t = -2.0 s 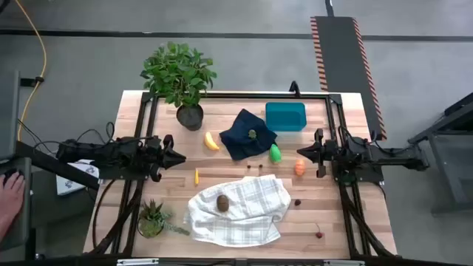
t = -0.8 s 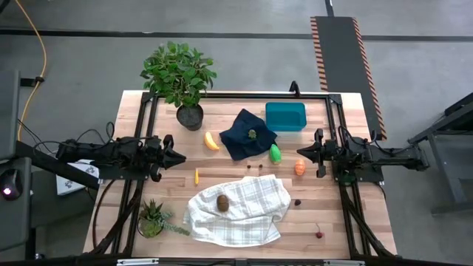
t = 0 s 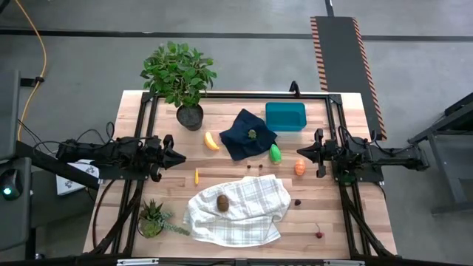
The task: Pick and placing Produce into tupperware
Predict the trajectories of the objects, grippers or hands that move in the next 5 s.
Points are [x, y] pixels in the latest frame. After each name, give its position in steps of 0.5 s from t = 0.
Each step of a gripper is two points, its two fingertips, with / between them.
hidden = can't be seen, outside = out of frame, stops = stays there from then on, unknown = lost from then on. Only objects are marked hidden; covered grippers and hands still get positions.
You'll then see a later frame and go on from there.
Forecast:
robot's right gripper: [296, 151]/[296, 151] [296, 151]/[296, 151] [296, 151]/[296, 151] [311, 128]/[311, 128] [317, 118]/[318, 118] [304, 140]/[311, 139] [301, 158]/[311, 158] [297, 166]/[307, 166] [292, 166]/[304, 165] stops

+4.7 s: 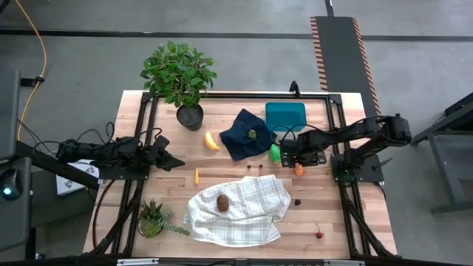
orange toy carrot: [299, 168] [299, 168] [298, 167] [297, 167] [296, 166] [290, 158] [283, 145] [285, 130] [289, 117] stops
robot's right gripper: [293, 166]/[305, 165] [293, 164]/[305, 164] [294, 165]/[304, 164] [294, 165]/[303, 164] [292, 163]/[301, 162] [286, 154]/[295, 153] [276, 141]/[284, 140] [278, 123]/[287, 123] [284, 113]/[293, 112] [287, 105]/[294, 103] [283, 112]/[290, 109]

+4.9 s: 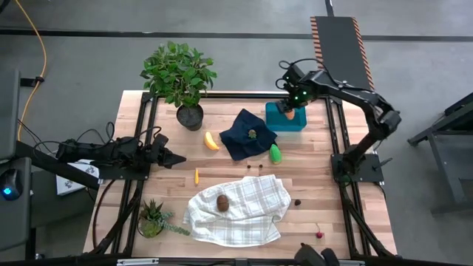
robot's right gripper: [284, 111]/[291, 108] [281, 114]/[288, 111] [280, 117]/[287, 114] [279, 117]/[286, 114] [279, 116]/[286, 113] [278, 117]/[286, 114] [273, 106]/[282, 103] [275, 113]/[283, 110] [266, 133]/[274, 128] [268, 146]/[277, 141] [268, 152]/[277, 147]

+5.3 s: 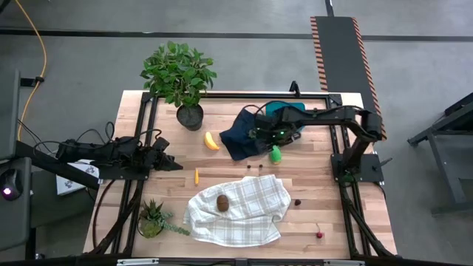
green toy corn: [275, 154] [275, 154] [275, 154] [275, 155] [275, 157] [276, 157] [271, 156] [269, 143] [273, 132] [279, 120] [285, 113]
robot's right gripper: [270, 149]/[280, 146] [272, 147]/[282, 145] [271, 152]/[281, 149] [269, 156]/[279, 153] [271, 158]/[280, 155] [272, 158]/[280, 155] [265, 156]/[273, 153] [263, 144]/[271, 141] [267, 131]/[275, 128] [273, 120]/[281, 118] [278, 113]/[285, 109]

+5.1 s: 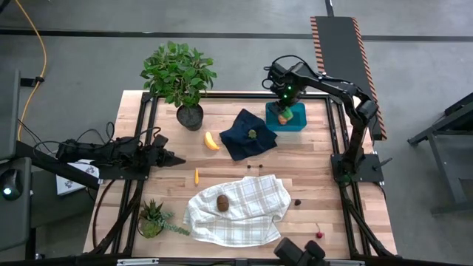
green toy corn: [286, 112] [286, 114] [286, 115] [282, 118] [277, 122] [276, 123] [276, 123] [276, 123] hidden [276, 123] [276, 123]
robot's right gripper: [279, 113]/[286, 108] [280, 115]/[285, 110] [279, 117]/[284, 111] [278, 117]/[284, 111] [278, 118]/[285, 111] [274, 114]/[282, 109] [262, 121]/[269, 116] [257, 137]/[264, 130] [261, 157]/[268, 149] [264, 178]/[272, 169] [275, 197]/[284, 188]

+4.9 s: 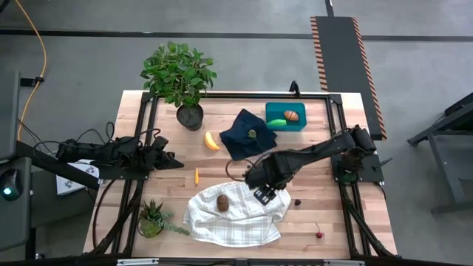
robot's left gripper: [184, 167]/[183, 167] [184, 167]/[183, 167] [184, 166]/[183, 167] [184, 167]/[183, 167] [182, 169]/[182, 169] [181, 171]/[180, 171] [180, 174]/[179, 174] stops
robot's right gripper: [272, 193]/[281, 184] [284, 213]/[294, 205] [296, 227]/[308, 221] [302, 193]/[315, 189] [300, 194]/[312, 195] [292, 192]/[304, 195] [294, 197]/[306, 200] [295, 197]/[307, 200] [293, 198]/[305, 202] stops

